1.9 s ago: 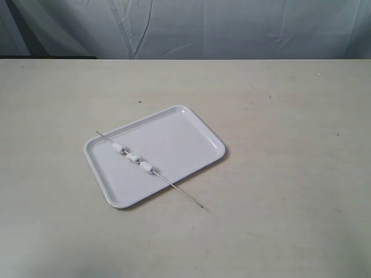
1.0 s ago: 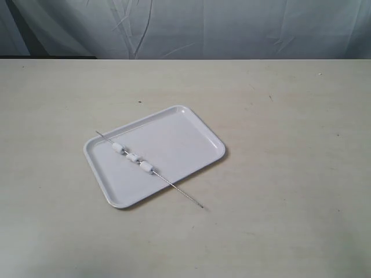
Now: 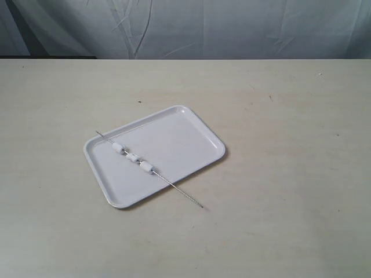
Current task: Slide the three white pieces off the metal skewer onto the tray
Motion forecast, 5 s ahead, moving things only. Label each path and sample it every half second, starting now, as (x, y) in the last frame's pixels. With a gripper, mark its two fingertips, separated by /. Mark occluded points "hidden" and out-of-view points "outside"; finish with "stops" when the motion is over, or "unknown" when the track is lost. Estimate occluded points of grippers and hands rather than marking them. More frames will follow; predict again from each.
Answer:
metal skewer: (150, 169) (150, 169) (150, 169) (150, 169) (150, 169) (150, 169) (150, 167) (157, 159) (178, 163) (186, 165) (172, 166)
white cylindrical piece: (118, 148) (118, 148) (118, 148) (118, 148) (118, 148) (118, 148) (119, 145) (127, 132) (148, 126) (156, 122) (144, 121)
white cylindrical piece: (133, 158) (133, 158) (133, 158) (133, 158) (133, 158) (133, 158) (134, 155) (141, 145) (162, 143) (170, 141) (157, 140)
white cylindrical piece: (147, 167) (147, 167) (147, 167) (147, 167) (147, 167) (147, 167) (147, 165) (153, 155) (174, 157) (181, 158) (168, 159)
robot's left gripper: outside outside (94, 77)/(94, 77) (72, 141)/(80, 145) (78, 142)/(91, 145) (84, 138)/(97, 137) (89, 137)/(101, 135) (97, 137)/(109, 133) (118, 159)/(134, 136) (139, 132)/(146, 104) (142, 126)/(147, 104)
robot's right gripper: outside outside (242, 96)/(243, 96) (184, 182)/(189, 177) (176, 205)/(185, 195) (178, 207)/(188, 196) (184, 203)/(184, 202) (192, 194)/(193, 194) (229, 218)/(229, 217) (214, 221)/(215, 220) (194, 226)/(194, 225)

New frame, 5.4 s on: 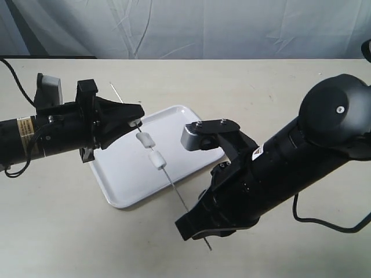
metal skewer: (161, 166) (161, 166) (167, 173) (174, 177) (187, 199) (196, 201) (196, 173) (187, 148) (170, 155) (162, 155) (159, 154)
white cylindrical piece: (134, 120) (134, 120) (138, 124) (137, 114) (117, 104) (120, 129) (142, 169) (148, 175) stops
white cylindrical piece: (146, 140) (146, 140) (152, 147) (159, 150) (171, 173) (180, 173) (184, 144) (181, 121) (162, 127) (154, 128) (152, 127)
white cylindrical piece: (157, 159) (157, 159) (165, 167) (171, 170) (185, 195) (194, 197) (194, 166) (186, 143) (168, 148) (160, 148) (158, 148)
robot's left gripper: (144, 120)/(146, 109) (144, 118)/(145, 112) (147, 121)/(148, 116) (144, 110)/(145, 106) (124, 91)/(125, 87) (114, 123)/(119, 118) (124, 141)/(132, 134) (148, 126)/(154, 111) (158, 127)/(164, 112) (160, 131)/(166, 117) (161, 127)/(164, 121)
robot's right gripper: (189, 230)/(190, 229) (189, 230)/(190, 229) (201, 241)/(202, 241) (208, 247)/(209, 246) outside (228, 273)/(229, 272) (222, 251)/(223, 250) (196, 208)/(196, 208) (182, 218)/(182, 218) (170, 220)/(171, 220) (171, 221)/(172, 221)

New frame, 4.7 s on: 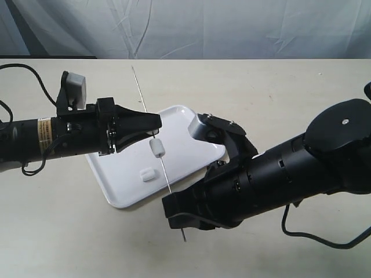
metal skewer: (159, 154) (160, 159) (164, 177) (176, 211) (183, 199) (188, 184) (189, 176) (193, 157) (195, 136) (166, 115) (160, 117)
white cylindrical piece: (152, 127) (150, 124) (143, 113) (112, 104) (109, 128) (115, 139) (131, 144) (129, 149) (127, 154) stops
white cylindrical piece: (157, 148) (158, 152) (160, 169) (175, 209) (182, 197) (186, 180) (188, 173) (193, 155) (195, 136) (167, 114) (161, 116)
robot's left gripper: (161, 127)/(164, 121) (161, 126)/(164, 120) (155, 111)/(157, 104) (116, 99)/(117, 94) (108, 131)/(112, 127) (128, 138)/(132, 136) (133, 143)/(137, 141) (132, 152)/(143, 148) (151, 129)/(163, 121) (161, 120)/(169, 106) (164, 126)/(171, 111)
robot's right gripper: (170, 220)/(171, 220) (172, 221)/(173, 221) (175, 249)/(176, 249) outside (206, 273)/(207, 273) (206, 253)/(207, 253) (207, 250)/(207, 250) (204, 247)/(205, 247) (199, 200)/(199, 200) (163, 182)/(164, 182) (153, 189)/(154, 189)

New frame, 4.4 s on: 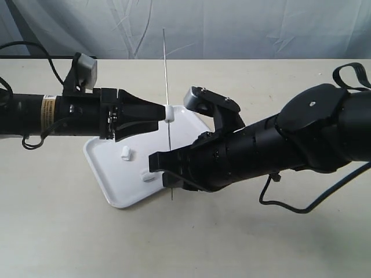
metal skewer: (168, 115) (162, 117) (156, 119) (155, 150) (162, 189) (175, 206) (187, 160) (192, 146) (191, 153) (191, 160) (191, 161)
white cylindrical piece: (169, 114) (163, 115) (157, 117) (140, 107) (122, 98) (118, 104) (150, 148) (163, 165) stops
robot's left gripper: (161, 125)/(169, 112) (162, 124)/(169, 109) (173, 121)/(176, 114) (164, 105)/(167, 98) (134, 90)/(136, 83) (129, 101)/(133, 96) (141, 147)/(152, 144) (127, 128)/(141, 130) (66, 97)/(80, 104) (19, 125)/(43, 142) (39, 140)/(60, 168)
robot's right gripper: (166, 179)/(166, 179) (154, 190)/(155, 190) (153, 188)/(154, 188) (153, 202)/(154, 201) (182, 274)/(183, 274) outside (200, 213)/(201, 213) (202, 191)/(203, 191) (197, 205)/(208, 201) (184, 154)/(201, 147) (251, 101)/(274, 91)

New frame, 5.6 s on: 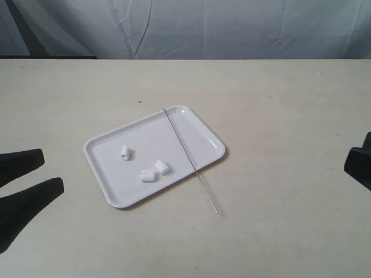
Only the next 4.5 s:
robot's left gripper: (44, 154)/(64, 184) (17, 109)/(41, 134) outside outside outside outside outside stops
robot's right gripper: (346, 156)/(363, 141) outside outside outside outside outside outside stops

